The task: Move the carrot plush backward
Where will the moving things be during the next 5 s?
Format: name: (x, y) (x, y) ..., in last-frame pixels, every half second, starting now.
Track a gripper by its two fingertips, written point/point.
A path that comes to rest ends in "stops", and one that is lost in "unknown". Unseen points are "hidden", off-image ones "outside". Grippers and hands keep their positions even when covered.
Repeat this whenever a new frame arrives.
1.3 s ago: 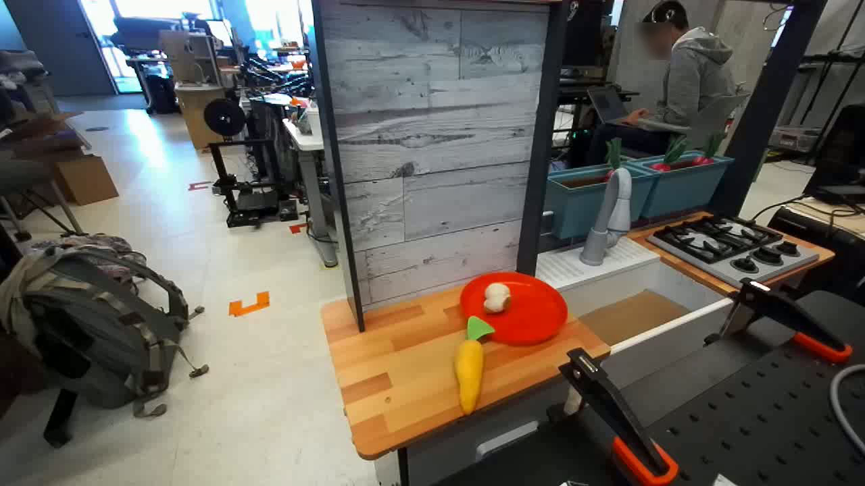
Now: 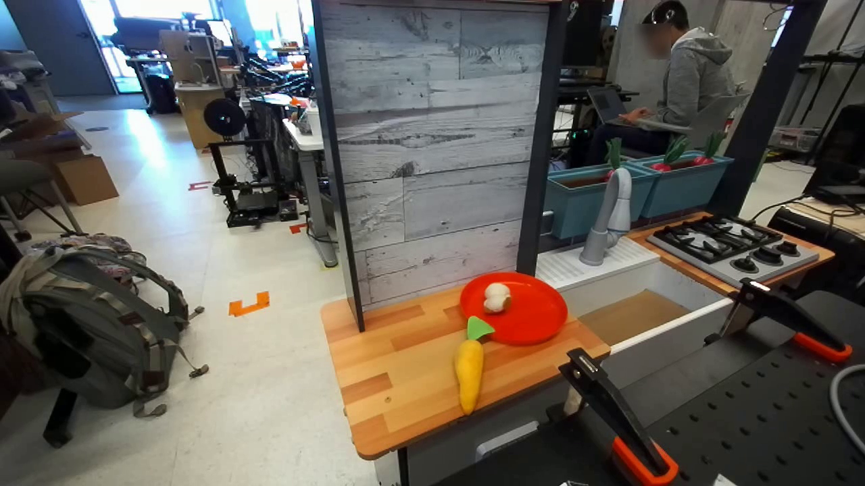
yellow-orange carrot plush: (470, 364) (470, 364) (470, 364) (470, 364) (470, 364) (470, 364) (466, 364) (457, 360) (448, 351) (455, 323) (447, 290)
gripper: outside outside (651, 143)/(561, 143) (568, 250)/(489, 248) (521, 309)/(453, 313) (495, 354)/(431, 364) (486, 374)/(428, 383) (466, 383)/(443, 386) (448, 375)/(442, 376) (457, 346)/(450, 347) (446, 314)/(440, 313)

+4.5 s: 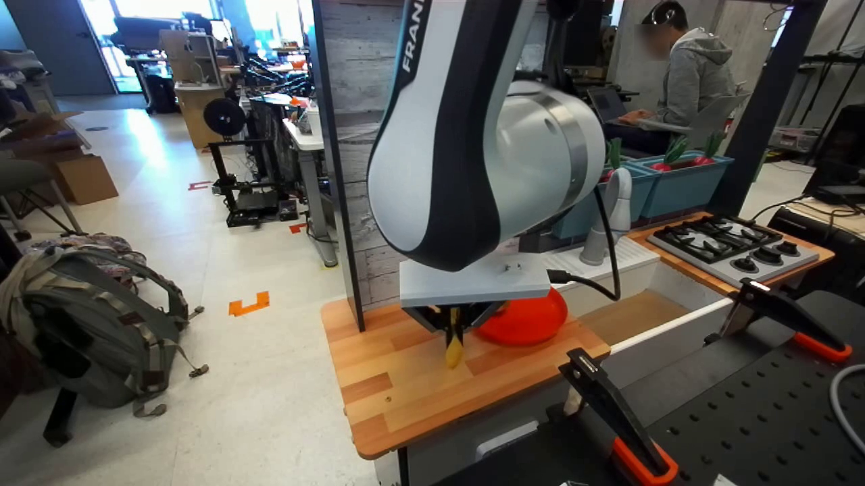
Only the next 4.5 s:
yellow-orange carrot plush: (456, 321) (446, 288) (440, 281) (439, 288) (438, 292) (437, 296) (434, 304) (429, 311) stops
gripper: (457, 344)/(450, 345) (445, 311)/(438, 311) (433, 299)/(427, 296) (434, 310)/(428, 307) (430, 306)/(425, 303) (428, 311)/(424, 308) (427, 321)/(422, 318) (428, 325)/(416, 320) (440, 330)/(401, 312) (433, 340)/(379, 320)

